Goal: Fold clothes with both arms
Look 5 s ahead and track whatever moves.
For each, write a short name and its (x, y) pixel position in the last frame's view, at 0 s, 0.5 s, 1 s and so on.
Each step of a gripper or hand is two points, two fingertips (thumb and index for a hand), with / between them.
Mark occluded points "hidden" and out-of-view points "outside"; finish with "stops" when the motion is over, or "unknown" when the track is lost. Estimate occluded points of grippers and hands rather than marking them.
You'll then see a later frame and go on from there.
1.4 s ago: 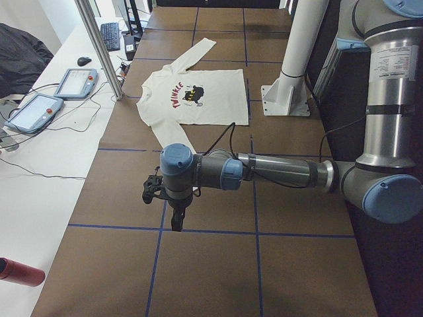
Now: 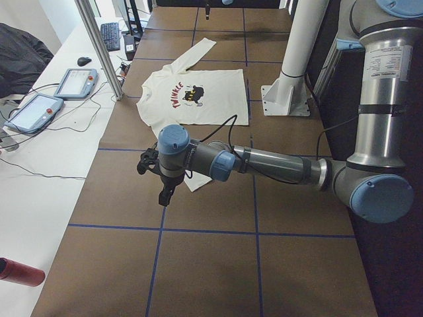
robot's right gripper: (208, 20)/(208, 15) (207, 38)/(208, 32) (209, 42)/(210, 37) (210, 43)/(211, 37) (210, 43)/(211, 40) (209, 42)/(209, 42) (203, 42)/(203, 42) (184, 45)/(184, 44) (165, 63)/(166, 63) (171, 93)/(171, 93) (175, 103)/(174, 102)

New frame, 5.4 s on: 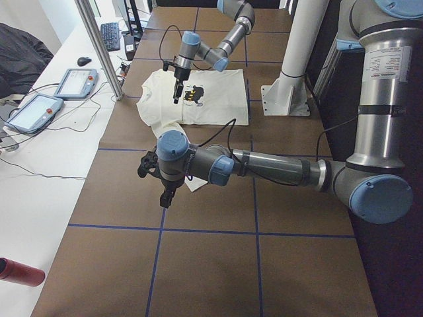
robot's left gripper: (169, 203)/(178, 182) (174, 193)/(178, 173) (195, 184)/(193, 166) (205, 185)/(200, 168) (202, 191)/(197, 176) (199, 191)/(195, 177) (199, 189)/(196, 178) (198, 187)/(197, 181) (198, 183)/(197, 180) (199, 171)/(199, 171) (179, 140)/(179, 139)
robot's right gripper: (176, 104)/(175, 100) (177, 89)/(178, 82) (179, 63)/(179, 55) (183, 44)/(182, 38) (188, 41)/(186, 35) (188, 41)/(186, 35) (187, 40)/(186, 34) (187, 40)/(186, 34) (187, 40)/(186, 34) (188, 39)/(187, 33) (196, 35)/(196, 29)

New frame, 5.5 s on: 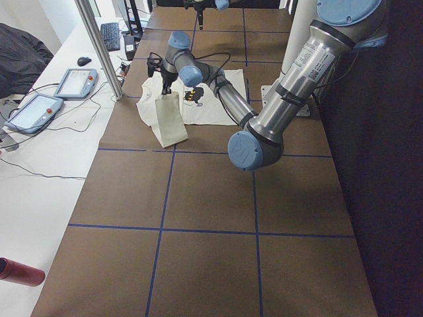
person's hand: outside outside outside outside outside outside outside (11, 46)/(18, 52) (28, 53)/(35, 58) (36, 56)/(41, 60) (44, 60)/(47, 63)
robot's left gripper: (164, 97)/(164, 97) (161, 52)/(161, 52) (170, 59)/(170, 58) (174, 62)/(174, 62) (179, 62)/(178, 57) (182, 68)/(180, 55) (192, 86)/(190, 73) (204, 97)/(204, 84) (208, 98)/(208, 84) stops
robot's right gripper: (202, 30)/(201, 24) (203, 29)/(202, 23) (202, 29)/(202, 22) (202, 29)/(202, 23) (202, 29)/(202, 23) (202, 30)/(202, 24) (206, 44)/(207, 39) (223, 67)/(224, 61) (236, 75)/(238, 69) (238, 74)/(240, 68) (239, 74)/(241, 69)

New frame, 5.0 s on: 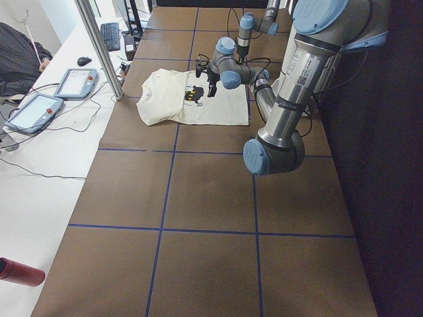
robot's left gripper: (209, 96)/(209, 82) (209, 97)/(209, 83) (217, 108)/(215, 94) (239, 119)/(234, 106) (243, 127)/(238, 115) (244, 128)/(240, 118) (244, 126)/(241, 120) (244, 124)/(243, 121) (246, 125)/(244, 121) (245, 123)/(245, 122) (247, 114)/(247, 114)
robot's right gripper: (240, 74)/(241, 70) (241, 71)/(242, 71) (241, 66)/(242, 66) (241, 65)/(241, 64) (240, 64)/(240, 64) (240, 64)/(240, 64) stops

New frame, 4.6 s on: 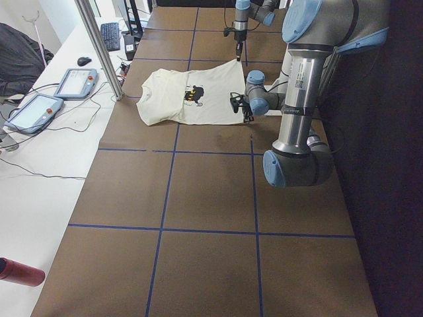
cream long-sleeve shirt: (194, 95) (201, 95) (207, 95) (206, 96) (206, 98) (205, 99) (201, 100) (200, 100) stops
robot's left gripper: (245, 122)/(245, 121) (249, 109)/(249, 109) (267, 95)/(267, 95) (274, 94)/(274, 94) (259, 95)/(259, 94) (237, 98)/(237, 97) (220, 99)/(220, 99) (198, 107)/(198, 107) (183, 121)/(183, 121) (178, 126)/(178, 125) (175, 120)/(175, 120)
robot's right gripper: (239, 62)/(239, 61) (241, 60)/(241, 60) (256, 56)/(256, 55) (262, 55)/(262, 55) (247, 52)/(247, 52) (227, 52)/(227, 52) (210, 50)/(210, 50) (192, 58)/(193, 58) (181, 63)/(182, 63) (178, 66)/(178, 66) (178, 67)/(178, 67)

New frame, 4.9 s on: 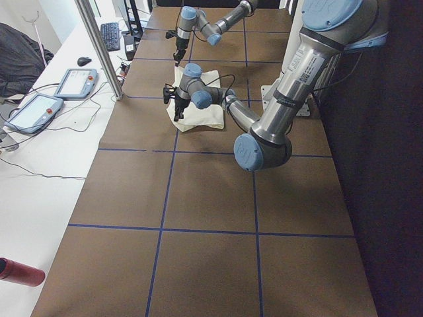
cream long-sleeve shirt: (197, 100) (197, 100) (197, 100) (197, 100) (197, 100) (197, 100) (204, 96) (216, 89) (220, 87) stops
robot's left gripper: (176, 121)/(176, 121) (173, 121)/(173, 120) (169, 122)/(168, 111) (172, 117)/(171, 104) (172, 116)/(171, 104) (172, 116)/(172, 103) (173, 115)/(172, 102) (175, 113)/(174, 100) (191, 113)/(188, 100) (225, 111)/(218, 99) (231, 114)/(225, 105)
robot's right gripper: (177, 67)/(178, 67) (178, 69)/(180, 68) (184, 71)/(188, 67) (207, 73)/(210, 68) (214, 75)/(216, 70) (215, 74)/(216, 72) (226, 70)/(226, 69) (249, 65)/(249, 65) (250, 62)/(250, 60) (235, 55)/(236, 52) (232, 54)/(232, 51)

